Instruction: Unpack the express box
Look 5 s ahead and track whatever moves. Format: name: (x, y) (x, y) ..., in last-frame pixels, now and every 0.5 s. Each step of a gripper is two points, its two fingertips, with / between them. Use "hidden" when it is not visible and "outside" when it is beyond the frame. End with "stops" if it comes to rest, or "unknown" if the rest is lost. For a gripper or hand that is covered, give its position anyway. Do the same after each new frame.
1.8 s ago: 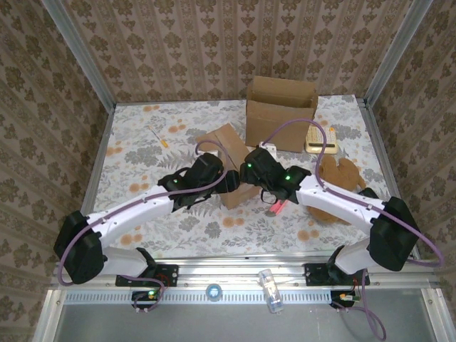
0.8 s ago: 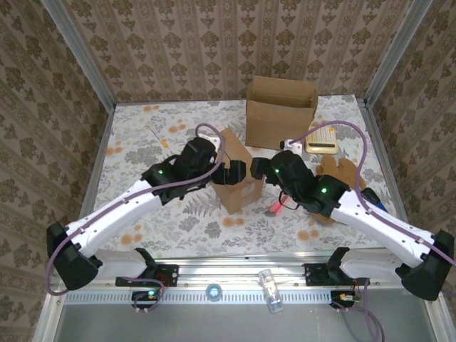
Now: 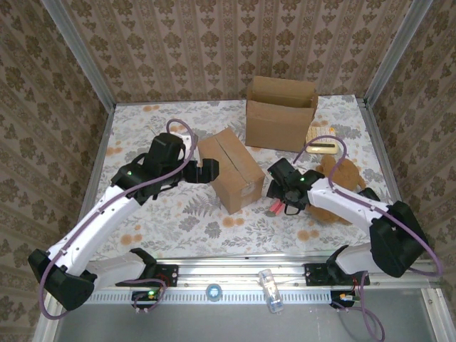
pink utility knife: (280, 203) (280, 203) (281, 203) (283, 204) (282, 190) (277, 172) (261, 176) (257, 174) (253, 169) (245, 155) (242, 145)
robot's left gripper: (190, 165)/(215, 167) (190, 167)/(215, 169) (192, 167)/(216, 170) (196, 170)/(220, 174) (214, 170)/(238, 176) (241, 161)/(260, 166) (253, 159)/(268, 161) (259, 159)/(263, 159) (254, 155)/(255, 155) (240, 132)/(241, 132) (233, 121)/(234, 121)
robot's right gripper: (275, 192)/(295, 199) (272, 202)/(289, 208) (278, 204)/(289, 208) (280, 204)/(287, 206) (281, 188)/(287, 189) (277, 182)/(282, 181) (262, 184)/(267, 182) (259, 183)/(264, 181) (252, 182)/(267, 177) (243, 178)/(261, 171) (242, 163)/(249, 157)

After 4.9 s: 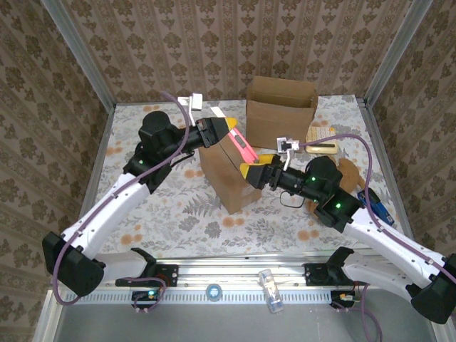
pink utility knife: (242, 145) (243, 144) (244, 144) (244, 143) (244, 142) (242, 138) (241, 132) (240, 125) (236, 126) (229, 138) (227, 141)
robot's left gripper: (234, 121)/(234, 121) (233, 119)/(234, 119) (235, 120)/(235, 120) (237, 122)/(237, 122) (237, 123)/(237, 123) (236, 122)/(236, 121) (222, 128)/(230, 127) (187, 148)/(207, 143) (187, 164)/(206, 156) (194, 162)/(211, 154) (198, 160)/(213, 152)
robot's right gripper: (242, 166)/(251, 159) (239, 159)/(243, 155) (239, 156)/(242, 153) (240, 154)/(243, 151) (240, 148)/(242, 146) (241, 146)/(242, 145) (243, 144)/(244, 143) (244, 137)/(246, 136) (238, 135)/(242, 134) (230, 142)/(233, 140) (228, 145)/(232, 143)

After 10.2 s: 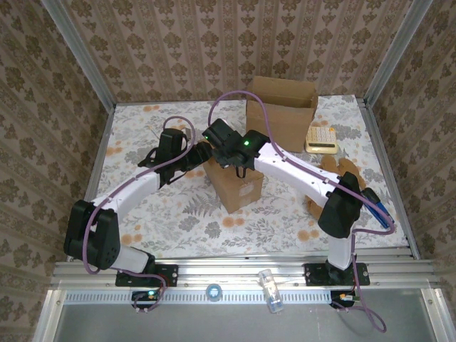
robot's left gripper: (201, 158)/(211, 151) (201, 158)/(211, 151) (202, 158)/(212, 152) (202, 159)/(212, 152) (202, 159)/(212, 153) (202, 159)/(212, 153) (202, 159)/(212, 153) (202, 159)/(212, 153) (194, 149)/(209, 142) (190, 133)/(198, 130) (198, 134)/(206, 132)
robot's right gripper: (225, 152)/(229, 150) (226, 153)/(230, 152) (229, 159)/(233, 157) (234, 168)/(237, 166) (239, 177)/(243, 176) (247, 190)/(251, 188) (253, 202)/(257, 200) (257, 209)/(261, 208) (283, 202)/(287, 201) (291, 194)/(295, 193) (273, 188)/(276, 187)

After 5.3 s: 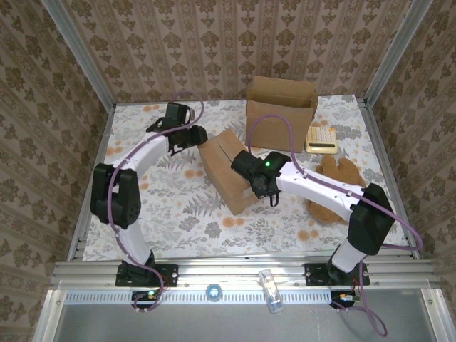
pink utility knife: hidden hidden hidden hidden hidden hidden (265, 148) (256, 143) stops
robot's left gripper: (198, 140)/(205, 138) (185, 151)/(192, 148) (183, 155)/(190, 152) (185, 163)/(194, 160) (169, 162)/(187, 158) (172, 140)/(192, 137) (231, 140)/(239, 152) (252, 137)/(254, 152) (252, 131)/(253, 140) (254, 133)/(254, 134) (255, 135)/(256, 137)
robot's right gripper: (269, 185)/(272, 184) (269, 176)/(272, 175) (269, 173)/(272, 172) (275, 168)/(278, 167) (275, 169)/(279, 168) (288, 161)/(292, 161) (266, 158)/(268, 157) (258, 156)/(259, 154) (257, 155)/(259, 154) (255, 156)/(256, 154) (252, 162)/(256, 155)

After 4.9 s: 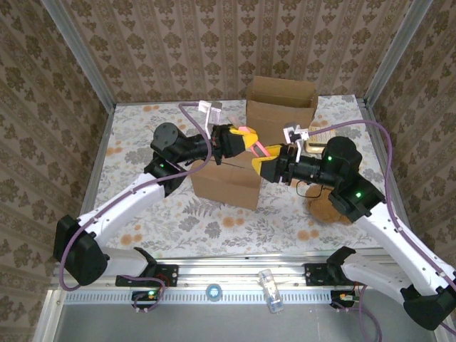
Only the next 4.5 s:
pink utility knife: (256, 144) (256, 144) (255, 144) (256, 140) (265, 137) (276, 160) (285, 168) (287, 172) stops
robot's left gripper: (255, 134)/(255, 136) (256, 135)/(256, 137) (256, 135)/(256, 136) (255, 133)/(255, 135) (214, 119)/(228, 129) (162, 154)/(179, 147) (164, 164)/(184, 155) (192, 147)/(215, 149) (192, 145)/(215, 148) (197, 153)/(217, 155)
robot's right gripper: (253, 162)/(257, 155) (250, 163)/(251, 160) (252, 160)/(253, 156) (251, 157)/(252, 154) (261, 150)/(263, 149) (273, 168)/(275, 167) (283, 177)/(285, 177) stops

